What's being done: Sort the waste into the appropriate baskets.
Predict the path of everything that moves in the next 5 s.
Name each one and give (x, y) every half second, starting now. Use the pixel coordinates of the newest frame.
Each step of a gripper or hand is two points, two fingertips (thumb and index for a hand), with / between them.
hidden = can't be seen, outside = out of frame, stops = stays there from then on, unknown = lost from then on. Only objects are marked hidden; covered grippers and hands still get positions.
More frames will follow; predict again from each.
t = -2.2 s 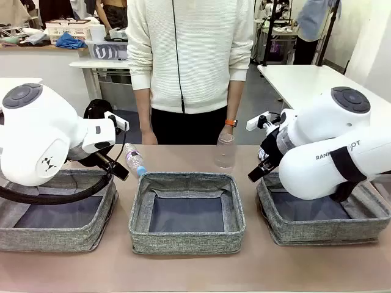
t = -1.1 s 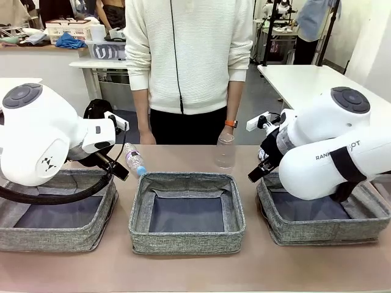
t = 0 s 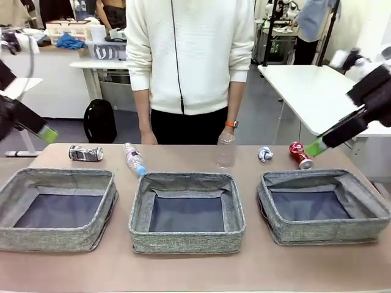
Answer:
hand on the left: (156, 149)/(151, 156) (156, 149)/(151, 156) (156, 148)/(151, 156) (158, 146)/(152, 154) (156, 143)/(149, 151) (140, 135)/(128, 145) (124, 127)/(108, 139) (113, 123)/(94, 136) stops
robot's left gripper: (46, 138)/(21, 124) outside outside outside outside outside outside (9, 111)/(9, 124) (76, 137)/(71, 122) (77, 139)/(72, 124) (54, 151)/(56, 137)
robot's right gripper: (324, 141)/(311, 151) outside outside outside stops

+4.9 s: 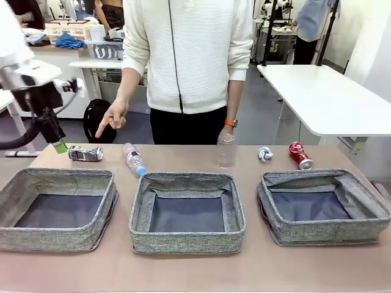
crushed black and silver can: (86, 154) (86, 154) (86, 154) (86, 154) (86, 154) (86, 154) (86, 154) (85, 156) (83, 156) (72, 135) (60, 113)
hand on the left: (115, 125)/(97, 137) (115, 125)/(97, 137) (115, 125)/(97, 137) (116, 125)/(98, 137) (117, 125)/(99, 137) (117, 125)/(100, 137) (118, 126)/(101, 138) (119, 126)/(101, 139) (119, 127)/(102, 140) (134, 130)/(124, 138) (148, 134)/(146, 138)
robot's left gripper: (61, 151)/(61, 137) (48, 134)/(60, 119) (49, 135)/(59, 120) (64, 138)/(71, 122) (72, 151)/(82, 138) (78, 158)/(88, 146) (75, 162)/(85, 151) (78, 160)/(81, 158) (77, 161)/(82, 156) (75, 155)/(80, 150) (44, 115)/(53, 109)

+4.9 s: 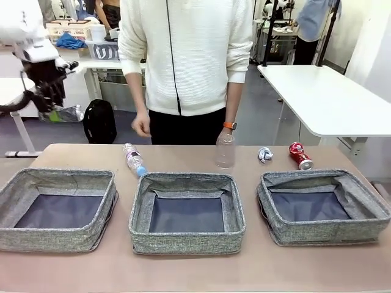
crushed black and silver can: (60, 114) (56, 110) (52, 106) (54, 112) (74, 136) (151, 145) (187, 94) (197, 67) (192, 56) stops
hand on the left: (149, 133)/(147, 137) (145, 138)/(141, 143) (141, 143)/(136, 149) (139, 146)/(134, 153) (152, 147)/(147, 154) (164, 147)/(158, 154) (153, 148)/(148, 155) stops
hand on the right: (217, 147)/(219, 155) (213, 146)/(216, 154) (210, 145)/(212, 153) (209, 145)/(211, 153) (219, 148)/(221, 156) (231, 151)/(234, 158) (221, 150)/(223, 157) stops
robot's left gripper: (54, 120)/(61, 114) (36, 109)/(51, 103) (37, 108)/(52, 101) (46, 119)/(56, 112) (70, 149)/(74, 140) (157, 157)/(148, 149) (196, 104)/(178, 102) (211, 79)/(190, 78) (201, 66)/(180, 64) stops

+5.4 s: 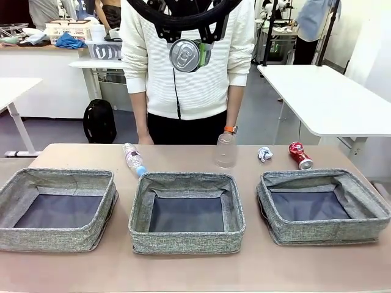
crushed black and silver can: (190, 55) (190, 55) (190, 55) (190, 55) (195, 57) (274, 155) (286, 159) (298, 162) (305, 172) (296, 207) (296, 207)
hand on the right: (219, 150)/(221, 157) (241, 140)/(256, 149) (264, 129)/(291, 140) (266, 136)/(294, 150) (266, 135)/(294, 150) (267, 135)/(295, 149) (267, 136)/(295, 150) (268, 138)/(296, 150) (268, 139)/(296, 151) (267, 139)/(295, 151) (265, 136)/(293, 148)
robot's left gripper: (201, 66)/(181, 65) (201, 66)/(181, 65) (201, 66)/(181, 65) (201, 66)/(181, 65) (206, 69)/(185, 68) (292, 168)/(267, 166) (311, 193)/(291, 190) (316, 170)/(297, 169) (320, 170)/(301, 169) (327, 167)/(298, 166) (334, 164)/(294, 163)

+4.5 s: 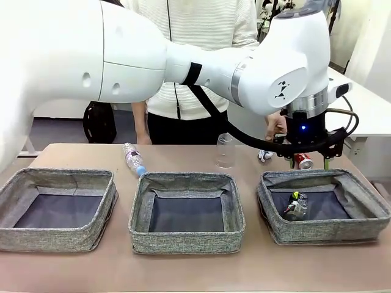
hand on the left: (152, 147)/(147, 154) (150, 147)/(145, 154) (145, 147)/(141, 154) (139, 147)/(134, 154) (137, 146)/(133, 154) (146, 146)/(141, 154) (151, 147)/(146, 154) (156, 147)/(151, 154) stops
hand on the right: (267, 139)/(295, 151) (265, 136)/(293, 148) (238, 118)/(248, 123) (217, 138)/(222, 146) (214, 143)/(216, 151) (217, 145)/(220, 153) (221, 146)/(223, 154) (224, 147)/(227, 155) (225, 147)/(228, 155) (220, 132)/(227, 136) (208, 113)/(223, 127)
robot's left gripper: (327, 167)/(298, 166) (334, 164)/(294, 163) (323, 150)/(283, 149) (229, 114)/(191, 121) (124, 121)/(100, 142) (12, 106)/(27, 135) outside/(12, 137) outside/(15, 136) stops
robot's right gripper: outside outside outside outside (371, 160)/(381, 125) (332, 155)/(338, 109) (332, 151)/(338, 105) stops

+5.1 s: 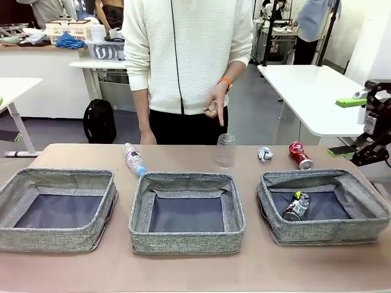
robot's right gripper: (332, 151)/(338, 105) (332, 151)/(338, 105) (316, 140)/(322, 109) (290, 99)/(298, 94) (275, 93)/(274, 102) (277, 94)/(279, 102) (270, 130)/(268, 142) (253, 143)/(250, 155) (237, 140)/(236, 152) (231, 144)/(230, 155) (223, 146)/(222, 156)

